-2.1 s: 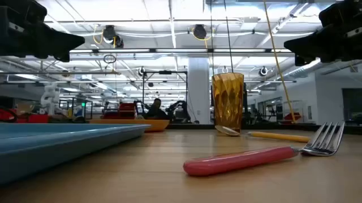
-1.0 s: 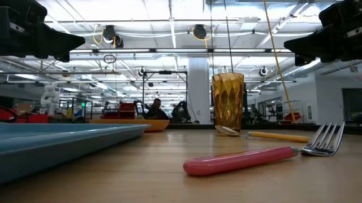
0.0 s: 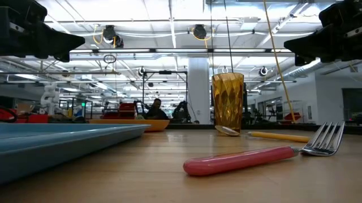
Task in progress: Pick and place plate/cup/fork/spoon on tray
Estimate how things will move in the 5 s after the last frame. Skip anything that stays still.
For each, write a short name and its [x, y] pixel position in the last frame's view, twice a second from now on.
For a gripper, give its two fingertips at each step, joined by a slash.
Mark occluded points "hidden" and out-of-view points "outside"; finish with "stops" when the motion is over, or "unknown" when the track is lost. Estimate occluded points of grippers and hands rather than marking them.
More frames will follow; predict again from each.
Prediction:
amber faceted cup: [228, 103] [228, 103] [228, 103] [228, 103] [228, 103] [228, 103] [228, 103] [228, 103] [227, 101] [223, 94] [219, 87]
robot's left gripper: [83, 40]/[82, 39] [82, 40]/[82, 39] [82, 40]/[82, 39] [83, 39]/[82, 39] [84, 40]/[83, 40] [87, 33]/[87, 33] [87, 34]/[86, 34] [90, 36]/[90, 36] [99, 41]/[99, 41] [104, 38]/[104, 38] [106, 36]/[106, 36]
robot's right gripper: [286, 48]/[286, 48] [286, 44]/[286, 44] outside outside outside [229, 22]/[229, 22] [227, 54]/[227, 54] [227, 64]/[227, 66] [232, 73]/[230, 75] [232, 80]/[231, 80] [223, 72]/[223, 72]

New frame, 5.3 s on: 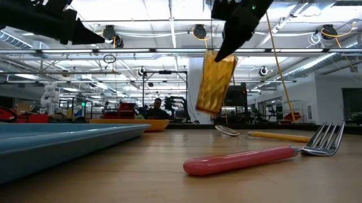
amber faceted cup: [216, 82] [197, 46] [174, 19] [155, 10] [140, 50] [139, 73] [136, 89] [132, 92] [129, 92] [125, 92] [122, 92]
robot's left gripper: [104, 39]/[104, 39] [105, 28]/[106, 28] [105, 10]/[105, 10] outside outside stops
robot's right gripper: [215, 55]/[215, 55] [200, 18]/[200, 18] outside outside [141, 21]/[141, 21] [136, 54]/[136, 55] [133, 59]/[133, 59] [131, 64]/[131, 64] [129, 60]/[130, 61] [128, 59]/[131, 61] [131, 44]/[135, 48]

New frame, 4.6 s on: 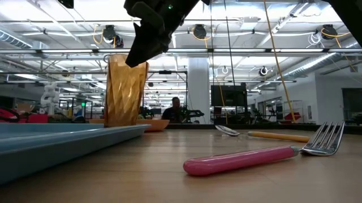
robot's left gripper: outside outside outside outside [107, 23]/[107, 22] [96, 62]/[96, 62] [94, 92]/[94, 94] [95, 108]/[92, 113] [97, 112]/[94, 117] [101, 113]/[98, 118] [104, 117]/[101, 122]
robot's right gripper: [127, 59]/[131, 61] [135, 38]/[139, 42] [173, 29]/[174, 36] [217, 66]/[215, 67] [242, 59]/[240, 63] [251, 47]/[249, 54] [245, 44]/[240, 49] [243, 47]/[238, 51] [245, 50]/[240, 53] stops

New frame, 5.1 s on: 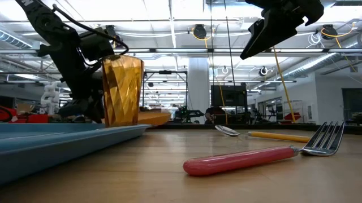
orange plate: [132, 121] [134, 125] [134, 125] [134, 125] [130, 123] [123, 113] [125, 83] [125, 46] [124, 0] hidden [61, 0]
robot's left gripper: [105, 117]/[102, 121] [105, 114]/[102, 119] [105, 116]/[102, 120] [105, 117]/[102, 122] [107, 123]/[105, 124] [107, 119]/[107, 119] [111, 87]/[110, 88] [111, 52]/[110, 52] outside outside outside
robot's right gripper: [245, 49]/[240, 53] [245, 49]/[240, 53] [245, 49]/[240, 53] [245, 49]/[240, 53] [244, 48]/[239, 52] [244, 48]/[239, 52] [244, 48]/[240, 52] [244, 48]/[240, 52] [244, 48]/[239, 52] [249, 46]/[243, 51] [242, 38]/[238, 45]

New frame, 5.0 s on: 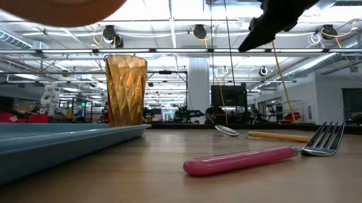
orange plate: [61, 0] [40, 36] [31, 66] [25, 91] [25, 108] [27, 120] [29, 121] [29, 126] stops
robot's left gripper: outside outside outside outside outside outside outside outside outside outside [23, 26]/[5, 19]
robot's right gripper: [242, 38]/[238, 45] [230, 22]/[227, 31] [223, 8]/[220, 20] [222, 8]/[220, 20] [222, 8]/[220, 20] [222, 8]/[220, 20] [222, 8]/[220, 20] [221, 7]/[218, 20] [260, 19]/[238, 38] [302, 107]/[265, 110] [305, 141]/[268, 136]

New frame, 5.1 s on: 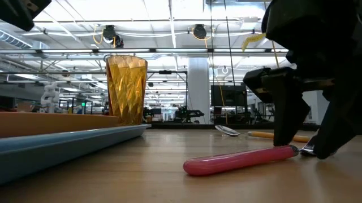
fork with pink handle: [268, 153] [268, 153] [250, 147] [236, 134] [219, 114] [200, 93] [182, 67] [172, 46] [171, 45] [172, 45] [173, 48]
robot's left gripper: [29, 28]/[12, 21] [53, 27]/[41, 21] [68, 19]/[58, 13] [112, 6]/[106, 0] [142, 19]/[136, 11] [161, 21]/[154, 4] [171, 34]/[165, 10] [166, 50]/[162, 33] [165, 56]/[161, 42] [167, 56]/[164, 39] [172, 55]/[171, 48]
robot's right gripper: [306, 146]/[273, 141] [296, 152]/[279, 149] [277, 143]/[276, 143] [255, 128]/[254, 128] [226, 99]/[226, 100] [211, 87]/[210, 87] [193, 61]/[193, 62] [183, 41]/[183, 42] [183, 40]/[183, 40] [183, 40]/[183, 41] [184, 44]/[184, 45]

